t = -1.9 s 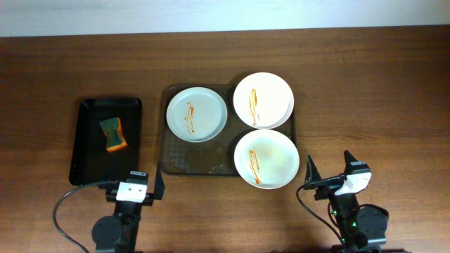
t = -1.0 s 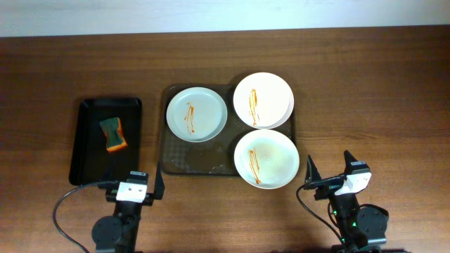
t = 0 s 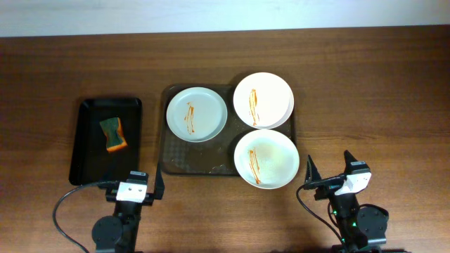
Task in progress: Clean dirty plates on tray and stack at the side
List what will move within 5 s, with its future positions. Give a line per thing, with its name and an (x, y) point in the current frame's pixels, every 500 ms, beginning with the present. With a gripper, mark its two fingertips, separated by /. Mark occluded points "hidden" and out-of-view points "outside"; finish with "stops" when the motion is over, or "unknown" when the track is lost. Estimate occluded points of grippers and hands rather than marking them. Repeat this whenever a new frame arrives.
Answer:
green and orange sponge: (113, 134) (113, 134) (113, 134) (113, 134) (113, 134) (113, 134) (113, 134) (113, 134) (115, 135) (115, 126) (138, 114)
pale blue plate: (197, 114) (197, 114) (197, 114) (197, 114) (197, 114) (197, 114) (196, 114) (196, 121) (195, 126) (192, 130) (192, 133)
robot's left gripper: (117, 158)/(157, 163) (117, 158)/(157, 163) (117, 158)/(157, 163) (108, 153)/(151, 158) (110, 125)/(154, 136) (143, 99)/(175, 106) (87, 118)/(120, 106) (88, 124)/(123, 112) (114, 141)/(125, 137) (117, 136)/(119, 136) (145, 104)/(145, 104)
robot's right gripper: (309, 156)/(344, 151) (309, 156)/(344, 151) (309, 156)/(344, 151) (311, 155)/(346, 151) (320, 129)/(361, 122) (265, 109)/(293, 103) (221, 117)/(227, 117) (228, 128)/(228, 128) (223, 129)/(223, 129) (223, 129)/(223, 129) (213, 136)/(213, 136)

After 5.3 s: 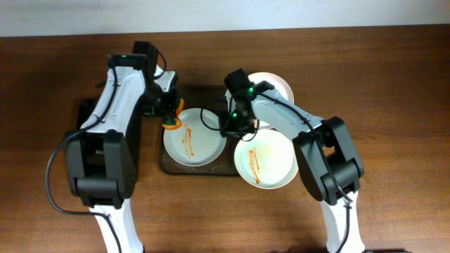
green and orange sponge: (172, 115) (182, 119) (192, 124) (189, 124) (162, 115) (144, 102) (144, 102) (144, 101) (149, 102) (153, 102) (157, 103)
pale blue plate: (195, 137) (196, 135) (198, 133) (199, 133) (198, 135) (210, 135) (280, 116) (350, 98) (348, 105) (346, 113) (344, 120)
pale green plate: (266, 159) (266, 159) (266, 159) (266, 159) (266, 159) (266, 159) (266, 159) (266, 159) (251, 153) (235, 148) (219, 143)
robot's left gripper: (175, 116)/(175, 116) (203, 152)/(203, 152) (181, 132)/(181, 132) (188, 137)/(188, 137) (162, 105)/(162, 105) (146, 97)/(146, 97) (146, 96)/(146, 96) (146, 96)/(146, 96) (146, 96)/(146, 96) (160, 98)/(160, 98) (160, 97)/(160, 97)
robot's right gripper: (224, 136)/(224, 136) (226, 132)/(226, 132) (226, 132)/(227, 132) (227, 133)/(227, 133) (228, 133)/(228, 133) (239, 112)/(239, 112) (225, 116)/(225, 116) (380, 110)/(380, 110) (355, 126)/(365, 135) (296, 169)/(298, 169) (249, 148)/(249, 148)

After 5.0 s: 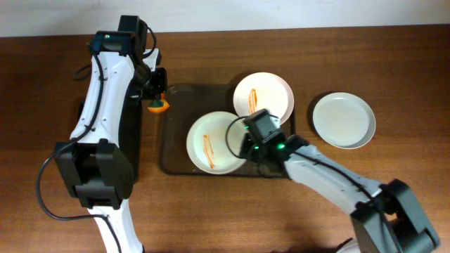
green and orange sponge: (157, 103) (163, 106) (169, 109) (174, 120) (178, 127) (182, 141) (182, 138) (191, 127) (190, 121) (164, 99) (164, 99)
pale green plate: (219, 143) (212, 143) (205, 143) (201, 143) (201, 143) (201, 143) (202, 136) (205, 134) (205, 140) (209, 144) (232, 126)
robot's left gripper: (160, 97)/(160, 97) (160, 97)/(160, 97) (160, 97)/(160, 97) (177, 115)/(177, 115) (177, 116)/(177, 116) (194, 146)/(194, 146) (178, 139)/(178, 139) (198, 115)/(198, 115) (187, 126)/(187, 126) (165, 93)/(165, 93) (165, 93)/(165, 93)
robot's right gripper: (249, 148)/(249, 148) (230, 137)/(242, 137) (231, 142)/(232, 142) (228, 141)/(229, 141) (232, 145)/(232, 145) (232, 145)/(232, 145) (231, 144)/(232, 144) (235, 141)/(235, 141) (235, 143)/(235, 143) (236, 145)/(236, 145) (265, 113)/(265, 113)

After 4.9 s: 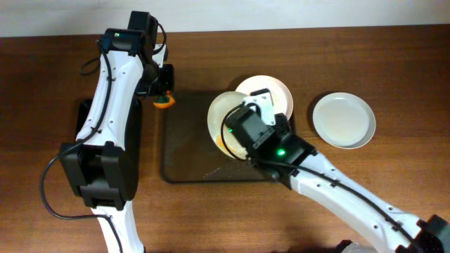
green and orange sponge: (164, 99) (164, 99) (165, 101) (165, 102) (165, 102) (165, 102) (171, 109) (192, 141) (187, 149) (207, 138) (206, 124)
pale green plate: (235, 125) (222, 127) (319, 114) (343, 117) stops
pinkish white plate: (262, 103) (262, 103) (262, 103) (262, 103) (260, 117) (256, 135) (239, 136) (209, 138) (207, 143) (209, 134) (211, 139)
robot's left gripper: (165, 93)/(165, 93) (165, 92)/(165, 92) (166, 96)/(166, 96) (166, 95)/(166, 95) (166, 95)/(166, 95) (166, 95)/(166, 95) (167, 95)/(167, 95) (202, 143)/(202, 143) (182, 140)/(182, 140) (190, 129)/(190, 129) (195, 127)/(195, 127)
robot's right gripper: (268, 119)/(268, 119) (256, 108)/(256, 108) (354, 116)/(354, 116) (311, 92)/(325, 98) (272, 138)/(273, 139) (282, 119)/(296, 119) (259, 139)/(259, 139) (239, 139)/(239, 139) stops

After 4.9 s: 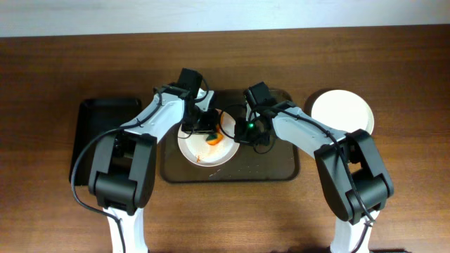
green and orange sponge: (214, 131) (176, 93) (174, 96) (174, 97) (179, 103) (208, 134) (198, 121) (190, 125) (187, 127) (188, 127) (163, 133)
pinkish white plate: (209, 137) (217, 145) (219, 140) (215, 139) (207, 141) (219, 127) (221, 121) (235, 114) (255, 100) (315, 107) (347, 116)
robot's left gripper: (215, 131)/(215, 131) (177, 86)/(177, 86) (176, 92)/(176, 92) (176, 90)/(176, 90) (176, 92)/(176, 92) (213, 131)/(213, 131) (198, 109)/(198, 109) (179, 119)/(179, 119) (191, 122)/(191, 122) (191, 122)/(191, 122) (162, 107)/(162, 107)
robot's right gripper: (237, 141)/(237, 141) (248, 145)/(248, 145) (264, 110)/(264, 110) (235, 147)/(249, 147) (237, 133)/(237, 133) (250, 134)/(250, 134) (248, 132)/(248, 132) (250, 134)/(251, 134) (285, 95)/(286, 94) (343, 108)/(343, 108) (343, 112)/(357, 119)

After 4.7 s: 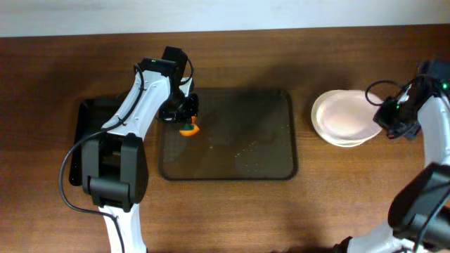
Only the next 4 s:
green and orange sponge: (188, 127) (146, 136) (120, 141) stops
robot's left gripper: (191, 122)/(191, 122) (115, 119)/(115, 119) (64, 114)/(101, 96) (56, 113)/(96, 94) (56, 113)/(96, 94) (56, 113)/(96, 94) (50, 106)/(95, 90) (109, 161)/(149, 161) (109, 161)/(148, 161)
robot's right gripper: (381, 126)/(381, 126) (300, 104)/(319, 107) (299, 101)/(321, 103) (333, 123)/(379, 119) (306, 157)/(343, 145) (301, 161)/(336, 150) stops

